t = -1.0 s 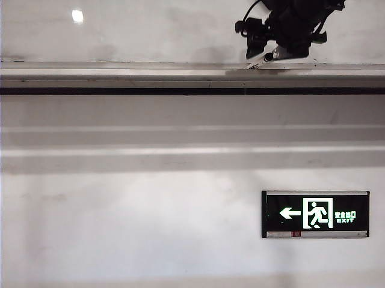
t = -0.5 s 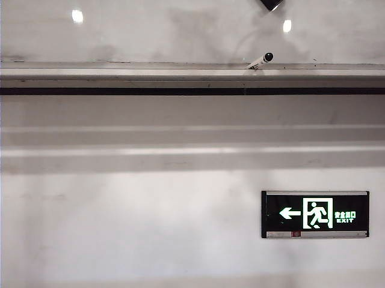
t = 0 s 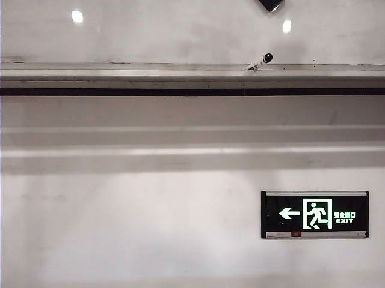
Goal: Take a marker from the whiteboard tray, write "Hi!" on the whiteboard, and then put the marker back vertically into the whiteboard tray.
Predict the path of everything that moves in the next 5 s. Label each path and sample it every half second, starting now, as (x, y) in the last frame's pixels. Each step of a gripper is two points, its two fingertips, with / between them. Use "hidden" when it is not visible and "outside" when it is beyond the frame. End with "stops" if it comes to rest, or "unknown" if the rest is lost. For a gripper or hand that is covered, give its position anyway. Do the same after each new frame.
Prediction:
robot's left gripper: outside outside outside (34, 15)/(34, 15) outside outside stops
robot's right gripper: outside outside (377, 27)/(380, 27) (381, 53)/(384, 54) (381, 53)/(384, 54) (380, 54)/(384, 54) (381, 54)/(384, 54) (384, 55)/outside outside outside outside

